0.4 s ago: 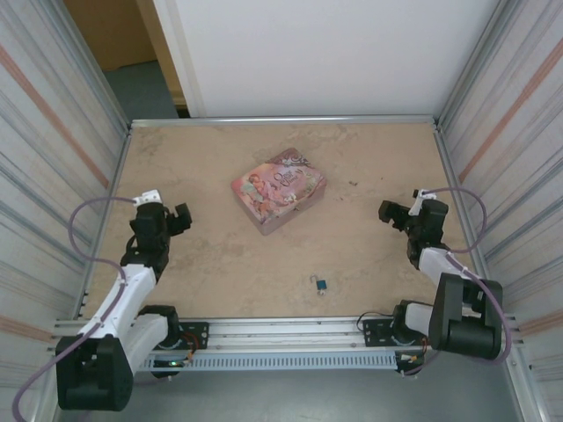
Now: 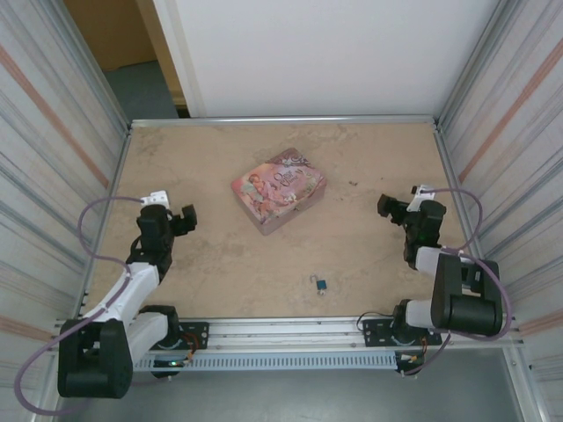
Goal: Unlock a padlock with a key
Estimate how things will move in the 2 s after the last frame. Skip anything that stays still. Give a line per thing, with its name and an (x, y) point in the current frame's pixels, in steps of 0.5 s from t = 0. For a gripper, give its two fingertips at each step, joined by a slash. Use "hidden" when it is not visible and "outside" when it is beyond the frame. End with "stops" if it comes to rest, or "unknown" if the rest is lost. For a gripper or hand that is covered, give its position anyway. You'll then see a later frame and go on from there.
robot's left gripper: (155, 212)/(186, 206) (157, 208)/(188, 203) (165, 203)/(195, 201) (169, 197)/(200, 198) (169, 193)/(198, 193)
robot's right gripper: (387, 195)/(415, 202) (373, 200)/(401, 202) (377, 192)/(405, 195) stops

